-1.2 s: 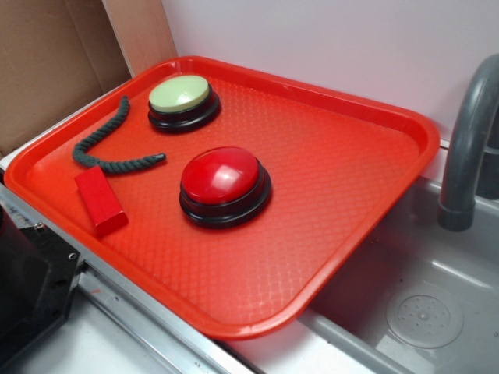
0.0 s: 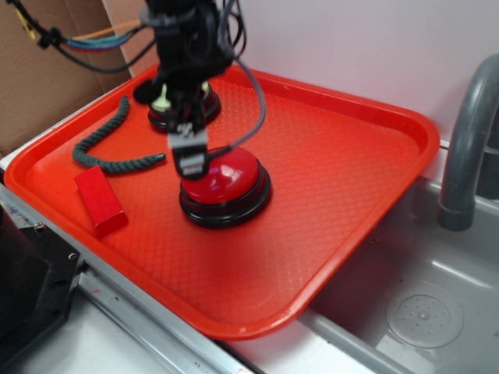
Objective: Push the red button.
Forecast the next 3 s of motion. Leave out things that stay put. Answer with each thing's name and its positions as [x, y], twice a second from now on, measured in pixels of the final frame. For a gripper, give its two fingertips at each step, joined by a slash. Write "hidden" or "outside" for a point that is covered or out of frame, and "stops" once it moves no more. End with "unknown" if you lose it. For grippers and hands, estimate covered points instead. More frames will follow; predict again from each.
red button: [225, 187] [218, 190] [214, 192] stops
robot's right gripper: [196, 124]/[201, 163] [215, 151]/[222, 189] [231, 126]/[238, 162] [182, 76]/[194, 108] [171, 57]/[182, 85] [152, 46]/[165, 71] [140, 35]/[157, 57]

